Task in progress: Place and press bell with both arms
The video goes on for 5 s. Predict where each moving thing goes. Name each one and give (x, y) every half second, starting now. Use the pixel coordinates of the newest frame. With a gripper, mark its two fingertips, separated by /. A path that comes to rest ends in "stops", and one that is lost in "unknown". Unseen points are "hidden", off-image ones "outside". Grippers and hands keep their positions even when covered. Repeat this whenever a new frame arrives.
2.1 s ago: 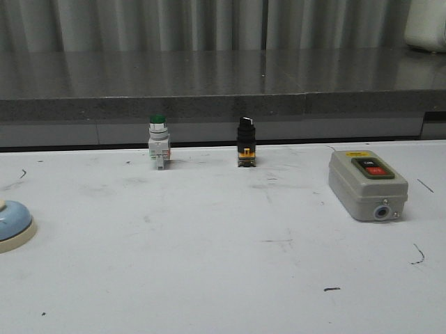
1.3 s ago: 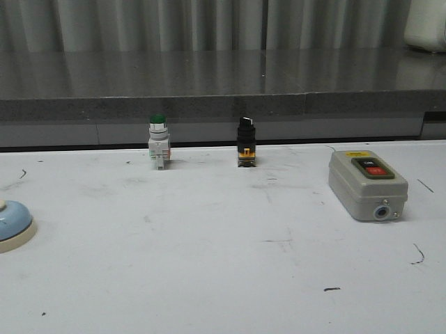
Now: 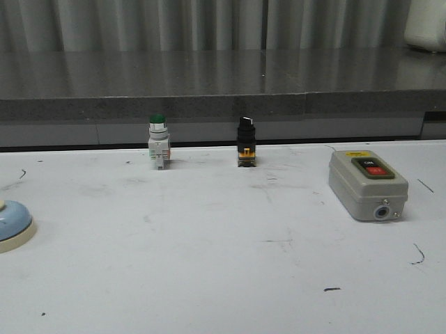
blue call bell with cream base: (3, 226) (3, 226) (3, 226) (3, 226) (3, 226) (3, 226) (2, 230) (87, 184) (182, 184) (191, 205) (192, 206)
robot's left gripper: outside outside outside outside outside/(17, 178) outside/(40, 232) outside/(29, 244) (98, 168)/(129, 176) (188, 194)/(217, 207) (185, 206)/(219, 222) (199, 152)/(228, 161)

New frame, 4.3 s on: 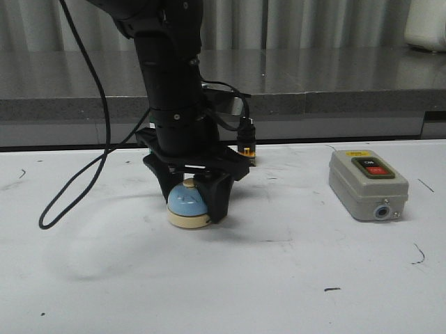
robot's left gripper: (186, 208)/(216, 222) (189, 176)/(227, 190) (204, 137)/(206, 137) (56, 112)/(56, 112) outside outside stops
robot's right gripper: outside outside outside outside outside outside outside outside outside outside (231, 122)/(231, 122)

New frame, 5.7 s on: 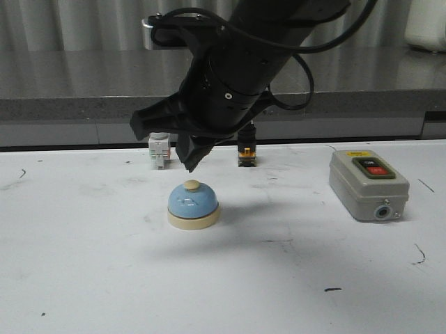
robot's right gripper: (180, 160)/(180, 160) (181, 179)/(181, 179) (174, 117)/(174, 117) (282, 59)/(282, 59) outside outside outside stops

